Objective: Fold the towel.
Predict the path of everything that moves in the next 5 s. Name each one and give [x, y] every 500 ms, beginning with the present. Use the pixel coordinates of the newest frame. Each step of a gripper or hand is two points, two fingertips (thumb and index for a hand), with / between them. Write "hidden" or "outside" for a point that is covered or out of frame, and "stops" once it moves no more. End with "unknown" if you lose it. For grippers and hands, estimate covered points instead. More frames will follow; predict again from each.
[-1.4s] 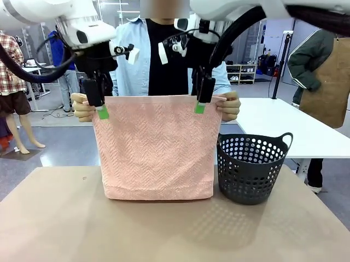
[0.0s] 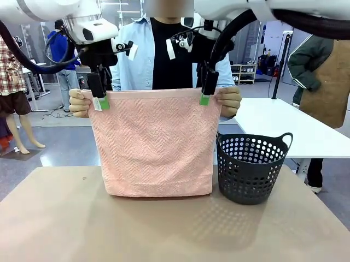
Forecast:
pink towel: [156, 141] [155, 140] [155, 140] [155, 139] [155, 139] [155, 140] [154, 140] [155, 140] [154, 135] [153, 126] [154, 119]
hand on the left: [83, 91]/[84, 97] [82, 91]/[83, 96] [82, 90]/[83, 96] [81, 90]/[82, 95] [81, 90]/[82, 95] [82, 93]/[83, 100] [90, 121]/[93, 133] [101, 164]/[104, 176] [102, 163]/[104, 173] [98, 120]/[101, 129] [97, 86]/[100, 92]
hand on the right: [220, 89]/[216, 96] [221, 88]/[217, 95] [221, 86]/[218, 93] [221, 85]/[219, 92] [221, 85]/[219, 92] [220, 92]/[217, 98] [212, 127]/[210, 138] [209, 164]/[208, 177] [207, 158]/[205, 170] [211, 115]/[209, 124] [214, 86]/[216, 94]
robot's left gripper: [106, 108]/[112, 96] [112, 112]/[115, 104] [114, 111]/[115, 108] stops
robot's right gripper: [200, 91]/[203, 104] [197, 102]/[199, 109] [198, 105]/[198, 106] stops

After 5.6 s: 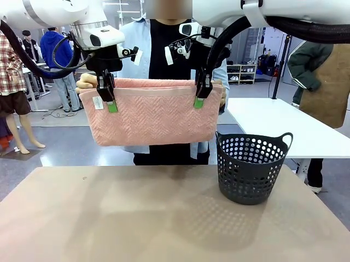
pink towel: [153, 112] [153, 116] [154, 119] [154, 122] [154, 122] [154, 120] [155, 117] [154, 115] [156, 119] [155, 129] [146, 134]
hand on the left: [98, 81]/[93, 86] [94, 84]/[90, 90] [90, 87]/[88, 93] [86, 90]/[85, 97] [81, 91]/[85, 98] [83, 90]/[81, 96] [90, 85]/[90, 89] [92, 82]/[91, 87] [90, 87]/[92, 93] [97, 107]/[94, 114] [88, 120]/[87, 126]
hand on the right: [213, 81]/[214, 89] [215, 83]/[213, 92] [217, 85]/[213, 96] [218, 87]/[212, 99] [218, 87]/[212, 99] [217, 85]/[211, 97] [216, 83]/[209, 96] [215, 82]/[210, 95] [217, 95]/[209, 106] [208, 108]/[212, 116] [196, 109]/[201, 113]
robot's left gripper: [114, 110]/[115, 109] [114, 110]/[115, 109] [115, 110]/[115, 109] [115, 110]/[115, 109] [115, 110]/[115, 109] [112, 112]/[116, 104] [110, 107]/[114, 96] [98, 82]/[100, 70] [61, 68]/[61, 58] [5, 90]/[1, 81] outside
robot's right gripper: [198, 105]/[198, 106] [198, 105]/[198, 106] [198, 105]/[198, 106] [198, 105]/[198, 106] [198, 105]/[198, 106] [197, 96]/[199, 107] [197, 90]/[199, 103] [206, 59]/[206, 72] [250, 40]/[245, 52] [304, 69]/[296, 77] [322, 86]/[312, 93]

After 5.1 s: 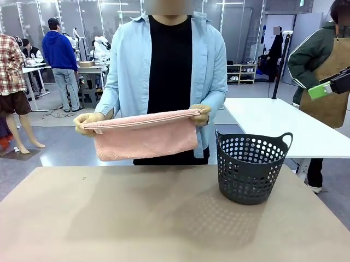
pink towel: [144, 134] [138, 168] [141, 189] [140, 193] [149, 194] [153, 193] [149, 196] stops
black perforated basket: [251, 167] [251, 167] [251, 167] [251, 167] [251, 167] [251, 167] [251, 167] [251, 167] [251, 167] [251, 167] [245, 151]
hand on the left: [86, 122]/[85, 128] [83, 165]/[74, 180] [103, 176]/[88, 182] [124, 169]/[113, 176] [163, 164]/[160, 171] [173, 165]/[173, 169] [149, 179]/[144, 190] [143, 154]/[142, 163] [178, 138]/[180, 145] [208, 125]/[205, 151] [215, 127]/[217, 153]
hand on the right: [194, 108]/[199, 112] [193, 160]/[199, 175] [185, 174]/[196, 181] [176, 181]/[187, 187] [173, 178]/[182, 186] [179, 173]/[181, 182] [167, 177]/[178, 191] [209, 158]/[214, 160] [222, 141]/[231, 143] [248, 141]/[260, 140] [239, 130]/[247, 131]
robot's left gripper: outside outside outside outside outside outside outside outside [5, 111]/outside [53, 128]/[43, 134] [93, 145]/[80, 154]

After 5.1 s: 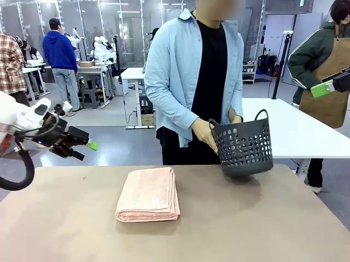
black perforated basket: [244, 147] [262, 120] [268, 106] [267, 102] stops
hand on the left: [215, 128]/[219, 153] [240, 114]/[250, 128] [247, 115]/[251, 124] [239, 129]/[232, 136] [227, 153]/[216, 157] [235, 147]/[226, 151] [217, 149]/[207, 153] [178, 152]/[174, 157] [126, 151]/[125, 156] [132, 151]/[132, 157] [140, 154]/[139, 159]
hand on the right: [235, 127]/[242, 129] [240, 110]/[247, 112] [246, 99]/[250, 103] [252, 93]/[251, 100] [250, 94]/[248, 104] [237, 109]/[237, 113] [249, 117]/[246, 121] [221, 137]/[223, 142] [196, 148]/[195, 153] [186, 152]/[187, 157] [202, 153]/[203, 158]
robot's left gripper: [97, 148]/[84, 157] [102, 156]/[90, 165] [103, 156]/[91, 165] [116, 164]/[104, 175] [125, 172]/[113, 184] [129, 178]/[119, 191] [133, 180]/[123, 194] [135, 186]/[132, 190] stops

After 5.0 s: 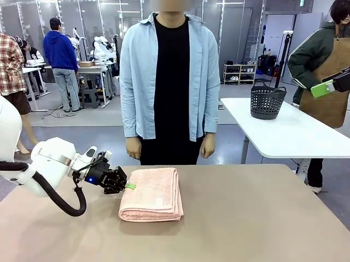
pink towel: [152, 195] [145, 195] [119, 198] [90, 202] [64, 205] [50, 205] stops
hand on the left: [140, 154]/[139, 159] [150, 156]/[150, 161] [150, 157]/[149, 162] [143, 157]/[143, 162] [138, 157]/[137, 163] stops
hand on the right: [202, 153]/[203, 158] [207, 157]/[208, 162] [211, 159]/[212, 164] [204, 159]/[204, 164] [198, 159]/[197, 164] stops
robot's left gripper: [135, 188]/[134, 190] [130, 187]/[129, 188] [101, 197]/[100, 198] [65, 204]/[64, 205] [44, 203]/[43, 204] [31, 200]/[27, 204] [31, 194]/[23, 203] [29, 190]/[18, 201] stops

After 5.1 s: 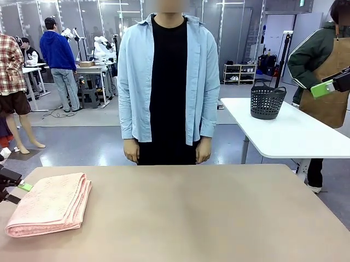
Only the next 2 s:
hand on the left: [138, 157]/[138, 163] [141, 157]/[140, 163] [144, 157]/[143, 162] [147, 156]/[146, 162] [150, 156]/[149, 161]
hand on the right: [197, 159]/[196, 164] [199, 159]/[199, 164] [202, 159]/[201, 164] [206, 160]/[204, 165] [208, 160]/[207, 165]

